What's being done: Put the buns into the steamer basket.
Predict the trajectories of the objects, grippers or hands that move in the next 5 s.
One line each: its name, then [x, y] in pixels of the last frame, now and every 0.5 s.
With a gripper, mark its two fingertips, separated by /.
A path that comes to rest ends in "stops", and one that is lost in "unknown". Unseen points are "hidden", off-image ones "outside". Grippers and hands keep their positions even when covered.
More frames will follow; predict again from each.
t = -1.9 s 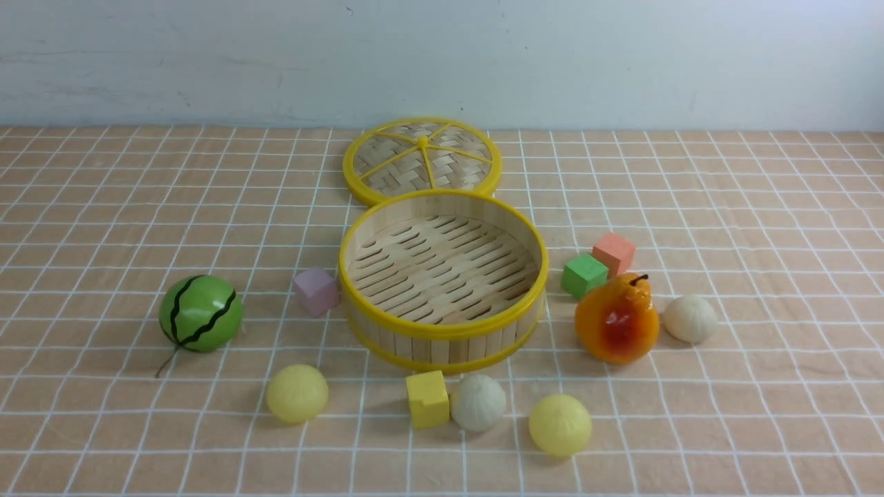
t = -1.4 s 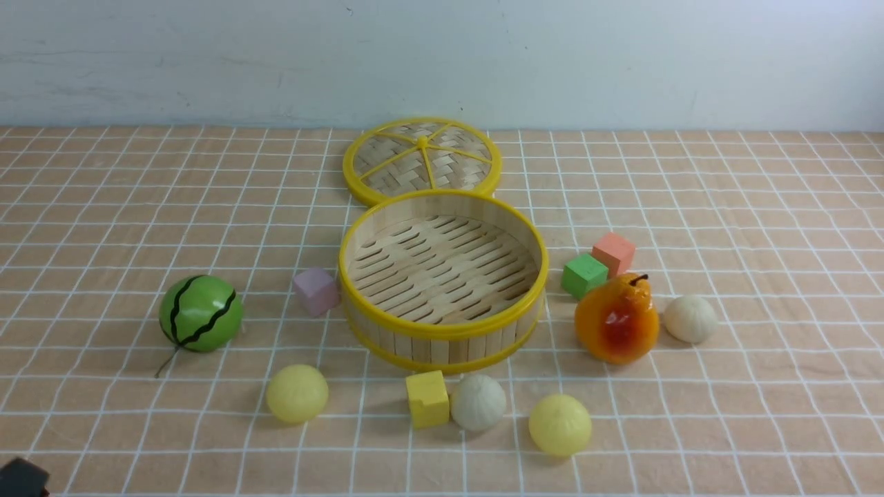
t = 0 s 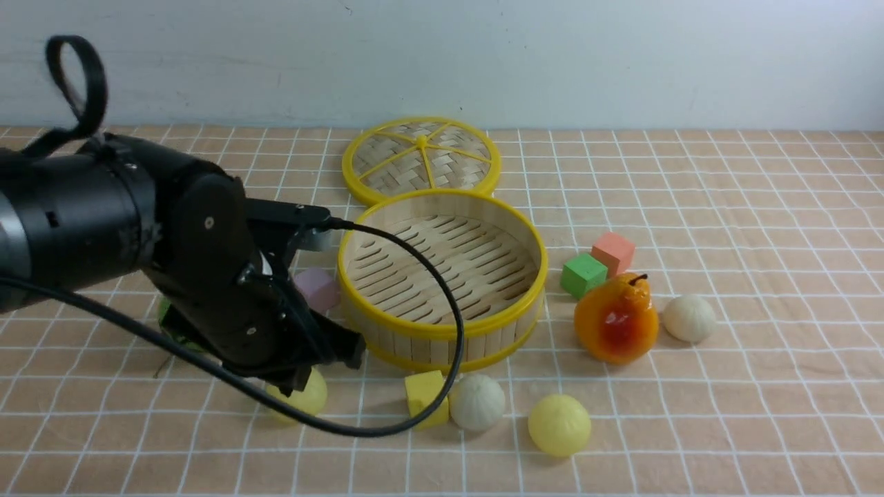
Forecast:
yellow bun: [297, 393] [296, 393] [296, 392] [326, 364] [378, 318] [408, 291] [407, 295] [407, 295] hidden hidden [407, 295]
white bun: [478, 402] [478, 402] [478, 402] [478, 402] [478, 402] [478, 402] [478, 402] [478, 402] [477, 404] [484, 387] [480, 329]
robot's left gripper: [305, 376]/[313, 377] [302, 368]/[336, 374] [308, 369]/[332, 376] [312, 371]/[312, 371] [401, 231]/[401, 231] [404, 260]/[425, 265] [426, 281]/[431, 283] [506, 388]/[529, 403] [491, 383]/[518, 401] [503, 394]/[503, 394] [515, 237]/[515, 237]

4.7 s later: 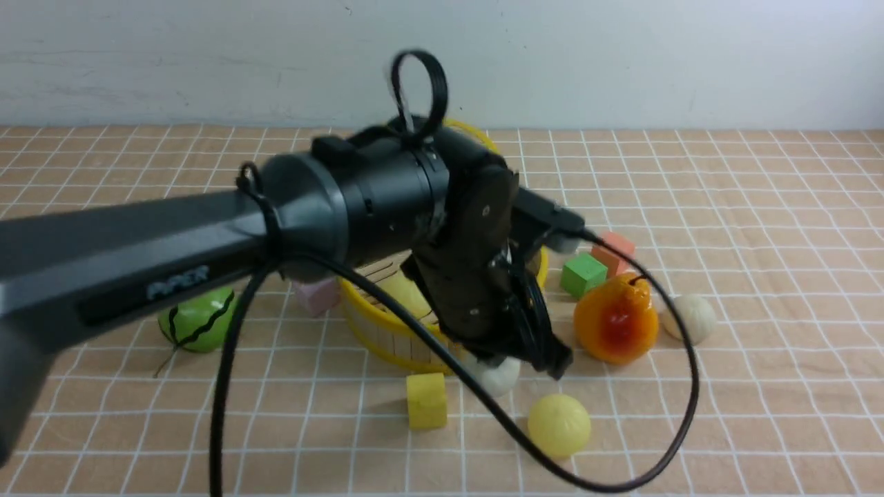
white bun: [492, 369] [472, 303] [468, 290] stops
yellow bun: [559, 425] [559, 425] [559, 425] [559, 425] [559, 425] [559, 425] [559, 425] [559, 425] [557, 426] [560, 429] [546, 353]
robot's left gripper: [512, 359]/[512, 359] [491, 256]/[493, 257] [455, 260]/[491, 274] [369, 180]/[369, 180] [157, 440]/[157, 440] outside outside stops
robot's right gripper: outside outside outside outside outside outside [600, 406]/[606, 403] [536, 414]/[567, 399] [539, 405]/[569, 393] [539, 414]/[560, 406] [532, 316]/[534, 315]

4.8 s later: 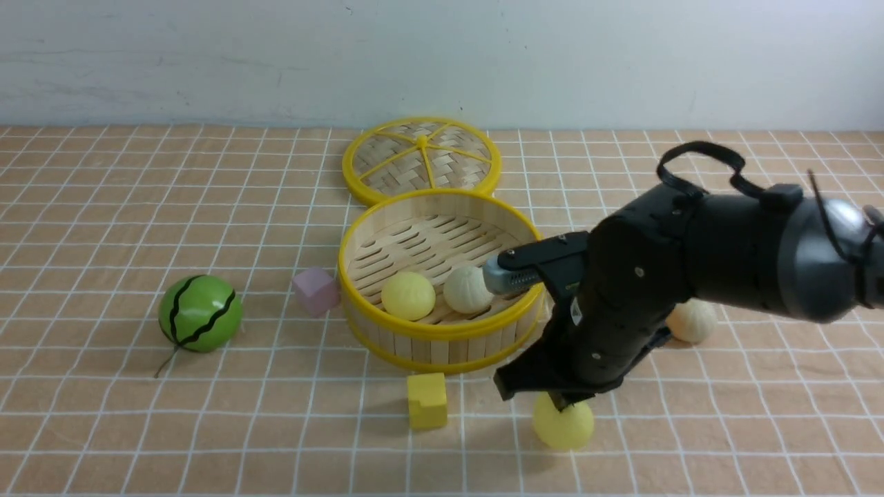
yellow bun: [564, 420] [521, 253] [508, 277] stops
white bun: [689, 319] [689, 319] [689, 319] [689, 319] [689, 319] [689, 319] [602, 288] [516, 258] [444, 240] [438, 253] [434, 254]
robot's right gripper: [552, 399]/[554, 398] [517, 233]/[520, 233] [508, 265]/[511, 264] [495, 232]/[538, 222] [690, 305]/[720, 302] [677, 296]/[706, 298] [685, 305]/[695, 304] [602, 200]/[605, 199] [440, 227]/[446, 225] [451, 200]/[493, 189] [677, 323]/[677, 323]

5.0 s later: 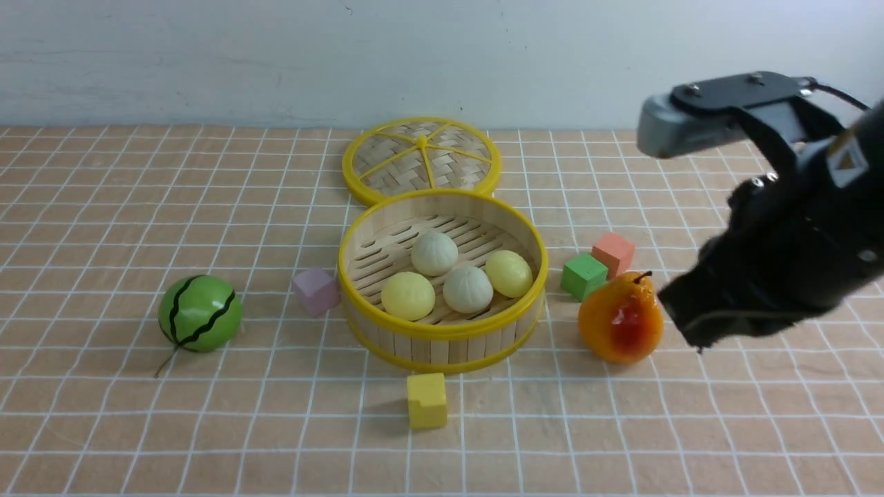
robot's right gripper: [677, 323]/[677, 323] [822, 302]/[822, 302] outside outside outside outside outside stops

